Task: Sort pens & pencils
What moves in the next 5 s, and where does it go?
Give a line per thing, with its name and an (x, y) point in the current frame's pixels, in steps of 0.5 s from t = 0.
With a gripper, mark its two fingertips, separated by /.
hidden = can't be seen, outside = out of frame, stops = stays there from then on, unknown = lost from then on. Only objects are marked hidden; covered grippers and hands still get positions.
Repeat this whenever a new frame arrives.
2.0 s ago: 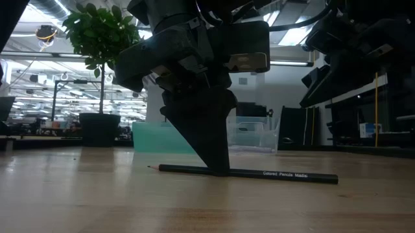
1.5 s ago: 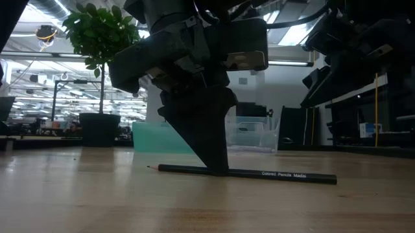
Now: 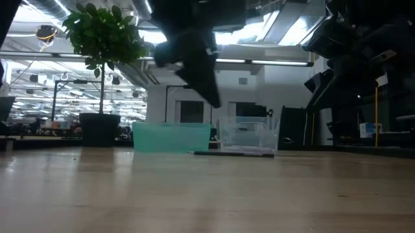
black colored pencil: (231, 154) (231, 154) (231, 154) (235, 157) (238, 158) (238, 158) (238, 158) (238, 158) (237, 155) (233, 155) (218, 159)
robot's left gripper: (214, 107)/(214, 108) (231, 117)/(231, 119) (224, 153)/(224, 153) (228, 155)/(228, 155) (244, 118)/(244, 118) (250, 113)/(254, 115) (247, 121)/(254, 121) (243, 136)/(249, 136) (244, 143)/(250, 143) (238, 162)/(244, 163) (228, 154)/(228, 158)
robot's right gripper: (316, 109)/(308, 113) (317, 110)/(308, 114) (317, 116)/(310, 118) (326, 129)/(318, 131) (328, 128)/(320, 130) (335, 127)/(325, 129) (336, 128)/(327, 130) (339, 132)/(330, 133) (340, 133)/(331, 134) (341, 134)/(332, 135) (345, 137)/(335, 139)

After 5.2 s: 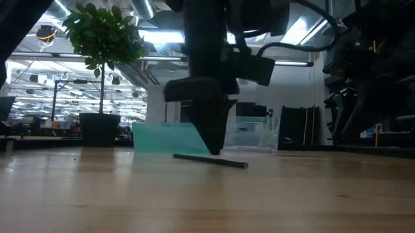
black colored pencil: (209, 161) (199, 161) (199, 161) (199, 161) (199, 161) (199, 161) (199, 161) (198, 160) (198, 159) (197, 154) (196, 150)
robot's left gripper: (219, 148)/(216, 152) (176, 149)/(167, 152) (185, 150)/(175, 153) (193, 153)/(184, 155) (183, 175)/(173, 177) (185, 176)/(176, 178) (184, 180)/(176, 182) (183, 181)/(182, 181) (183, 180)/(183, 180) (187, 168)/(187, 168) (186, 150)/(186, 150)

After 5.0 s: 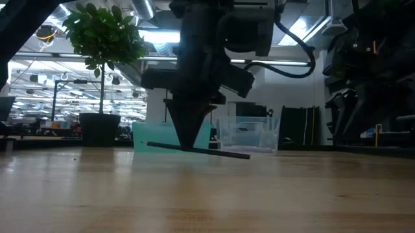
black colored pencil: (196, 150) (200, 143) (215, 153) (215, 153) (215, 153) (213, 154) (209, 156) (191, 161) stops
robot's left gripper: (186, 150)/(186, 150) (184, 111)/(184, 111) (200, 89)/(200, 89) (206, 131)/(206, 131) (213, 138)/(213, 138) (205, 155)/(205, 155) (203, 160)/(203, 160) (195, 126)/(195, 126) (146, 123)/(146, 123) (121, 138)/(121, 138) (135, 150)/(135, 150)
robot's right gripper: (346, 139)/(337, 141) (348, 140)/(339, 142) (349, 140)/(340, 142) (349, 139)/(340, 141) (342, 136)/(333, 138) (340, 134)/(331, 136) (337, 132)/(329, 134) (330, 126)/(321, 128) (327, 123)/(319, 125) (308, 97)/(301, 102) (307, 94)/(300, 99)

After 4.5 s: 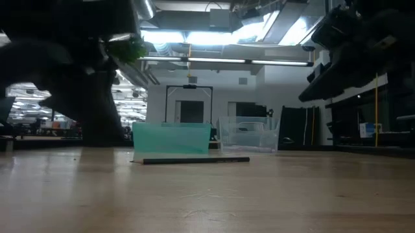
black colored pencil: (191, 161) (191, 161) (191, 159) (191, 156) (191, 152) (191, 157) (188, 153) (184, 141) (179, 130) (174, 101) (177, 96)
robot's left gripper: (121, 138)/(121, 138) (135, 150)/(135, 150) (133, 161)/(133, 161) (131, 163)/(131, 163) (131, 164)/(131, 164) (133, 164)/(133, 164) (133, 165)/(133, 165) (133, 165)/(133, 165) (133, 103)/(133, 103) (93, 90)/(93, 90) (92, 106)/(92, 106)
robot's right gripper: (308, 97)/(301, 102) (307, 94)/(300, 99) (311, 101)/(304, 106) (311, 101)/(304, 105) (283, 101)/(275, 103) (241, 135)/(230, 134) (240, 159)/(229, 158) (231, 158)/(229, 158) (226, 153)/(225, 153) (201, 101)/(201, 101) (184, 105)/(184, 105)

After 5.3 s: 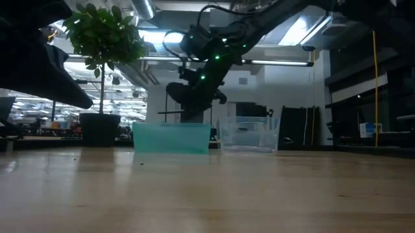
robot's left gripper: (91, 107)/(91, 107) (86, 110)/(86, 110) (71, 115)/(71, 115) (83, 102)/(83, 102) outside outside outside (67, 18)/(67, 18) stops
robot's right gripper: (186, 118)/(187, 118) (184, 128)/(185, 128) (181, 133)/(183, 133) (171, 124)/(178, 125) (172, 46)/(175, 51) outside outside/(337, 0) (351, 31)/(337, 38) (337, 55)/(327, 59) (337, 54)/(327, 58) (353, 40)/(341, 46)

